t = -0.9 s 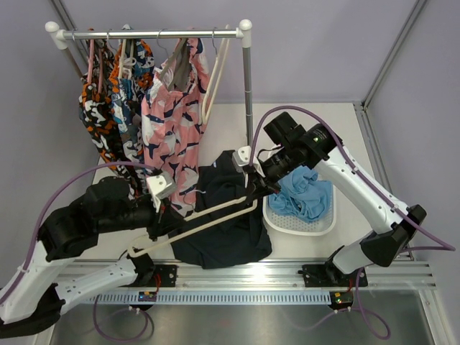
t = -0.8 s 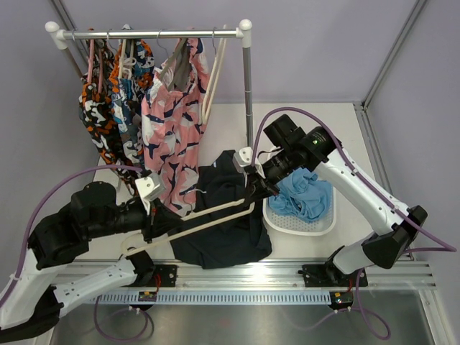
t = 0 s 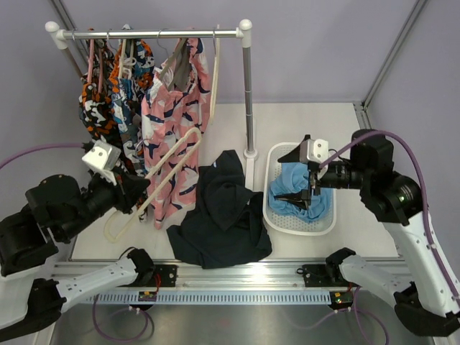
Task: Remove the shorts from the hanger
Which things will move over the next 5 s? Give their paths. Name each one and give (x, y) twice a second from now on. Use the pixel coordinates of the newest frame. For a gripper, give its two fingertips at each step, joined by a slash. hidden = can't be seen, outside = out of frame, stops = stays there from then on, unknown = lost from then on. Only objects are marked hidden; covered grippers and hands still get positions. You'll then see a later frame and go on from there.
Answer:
black shorts: (223, 219) (223, 219) (223, 219) (223, 219) (223, 219) (223, 219) (223, 219) (223, 220) (222, 221) (228, 214) (233, 207)
cream plastic hanger: (152, 183) (182, 131) (181, 92) (186, 83) (192, 75) (191, 73) stops
robot's left gripper: (149, 179)/(150, 180) (182, 120)/(183, 121) (179, 84)/(180, 84) (183, 69)/(184, 69) (182, 72)/(196, 73) (145, 86)/(179, 92) (125, 158)/(156, 163) (133, 188)/(161, 192) (139, 189)/(166, 195) stops
robot's right gripper: (274, 194)/(277, 160) (278, 197)/(288, 168) (277, 203)/(287, 177) (278, 204)/(287, 177) (278, 207)/(286, 179) (279, 223)/(277, 194) (231, 211)/(239, 186) (212, 208)/(225, 190) (211, 225)/(221, 207) (211, 219)/(215, 208) (225, 212)/(225, 212)

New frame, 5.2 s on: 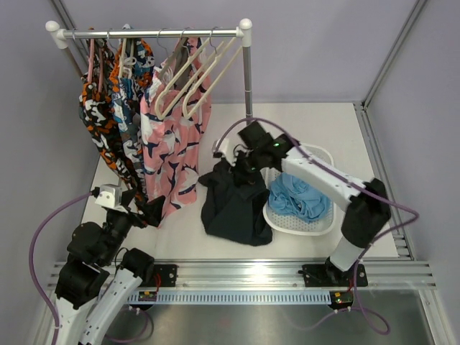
black shorts: (236, 203) (257, 158) (282, 166) (300, 179) (297, 191) (296, 196) (296, 195) stops
robot's left gripper: (137, 189)/(163, 195) (137, 189)/(163, 195) (137, 189)/(163, 195) (137, 189)/(163, 195) (137, 189)/(163, 195) (137, 189)/(163, 195) (137, 189)/(164, 195) (138, 189)/(164, 196) (143, 176)/(168, 187) (158, 154)/(183, 166) (182, 183)/(201, 198)
robot's right gripper: (236, 184)/(236, 183) (270, 144)/(270, 143) (306, 134)/(307, 133) (307, 152)/(307, 152) (304, 182)/(305, 182) (295, 198)/(295, 198) (293, 180)/(305, 164) (286, 188)/(298, 167) (286, 193)/(298, 170) (287, 196)/(300, 174) (298, 172)/(320, 162)

